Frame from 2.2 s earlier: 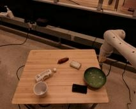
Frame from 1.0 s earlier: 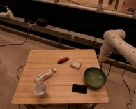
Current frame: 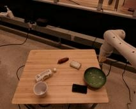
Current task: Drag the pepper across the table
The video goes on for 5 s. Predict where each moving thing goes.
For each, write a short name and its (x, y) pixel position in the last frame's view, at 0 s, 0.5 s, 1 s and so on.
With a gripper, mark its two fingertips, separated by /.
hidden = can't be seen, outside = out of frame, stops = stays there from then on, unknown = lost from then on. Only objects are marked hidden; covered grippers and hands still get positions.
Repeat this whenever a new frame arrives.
robot's right gripper: (101, 64)/(100, 59) (101, 64)/(100, 59) (101, 64)/(100, 59) (93, 59)/(92, 55) (84, 58)/(80, 49) (82, 58)/(77, 47) (80, 57)/(75, 46) (71, 60)/(66, 49) (69, 65)/(65, 54) (69, 65)/(65, 54) (69, 66)/(65, 55)

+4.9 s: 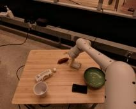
dark red pepper: (63, 61) (63, 61) (63, 61) (63, 61) (62, 63) (60, 65) (59, 69) (59, 73) (59, 77) (58, 81) (57, 85)
white plastic bottle: (45, 75) (45, 75) (45, 75) (45, 75) (45, 75) (45, 75) (43, 76) stops
robot's right gripper: (69, 66)/(65, 55) (69, 65)/(65, 55) (68, 66)/(64, 56) (67, 66)/(64, 57) (65, 65)/(64, 62) (63, 66)/(62, 64) (61, 70)/(59, 68) (62, 74)/(60, 72) (62, 77)/(60, 75) (60, 80)/(57, 79) (59, 84)/(57, 82)

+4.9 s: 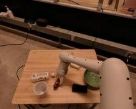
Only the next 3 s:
dark red pepper: (57, 84) (56, 87) (54, 92) (54, 88) (55, 84) (55, 83) (55, 83)
robot's right gripper: (60, 83)/(57, 82) (59, 87)/(56, 85) (57, 92)/(55, 89) (61, 99)/(56, 91) (60, 87)/(57, 74) (60, 84)/(57, 72) (60, 84)/(57, 72)

